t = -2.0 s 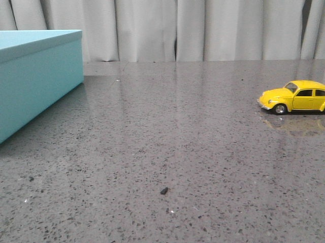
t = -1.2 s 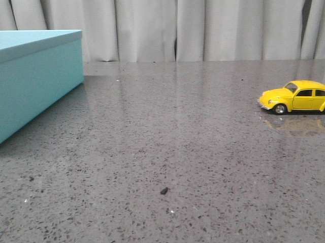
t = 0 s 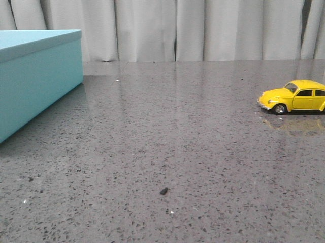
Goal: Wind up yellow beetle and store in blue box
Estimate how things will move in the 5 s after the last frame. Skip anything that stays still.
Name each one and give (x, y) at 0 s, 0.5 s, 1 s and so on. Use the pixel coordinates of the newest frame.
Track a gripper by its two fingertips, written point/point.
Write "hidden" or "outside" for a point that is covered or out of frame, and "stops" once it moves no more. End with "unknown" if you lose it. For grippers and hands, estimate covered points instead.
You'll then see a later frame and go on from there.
yellow toy beetle car: (298, 98) (298, 98) (298, 98) (298, 98) (298, 98) (298, 98) (298, 98) (298, 98) (298, 98) (298, 98) (307, 98)
right gripper: outside outside outside outside outside outside outside outside (303, 84)/(311, 85) (304, 84)/(311, 85) (310, 84)/(317, 85)

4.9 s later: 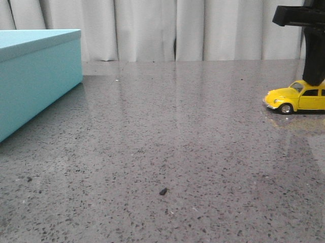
yellow toy beetle car: (304, 98) (321, 99) (245, 97) (134, 98) (114, 98) (93, 98) (88, 98) (88, 98) (88, 98) (88, 98) (99, 86)
left gripper: outside outside outside outside outside outside (76, 57)/(84, 34) (81, 81)/(89, 57) (82, 95)/(88, 73) (86, 111)/(90, 95) (99, 98)/(99, 86)

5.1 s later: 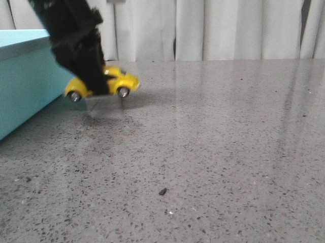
yellow toy beetle car: (102, 83) hidden (13, 18) (1, 44) hidden hidden hidden hidden hidden hidden hidden

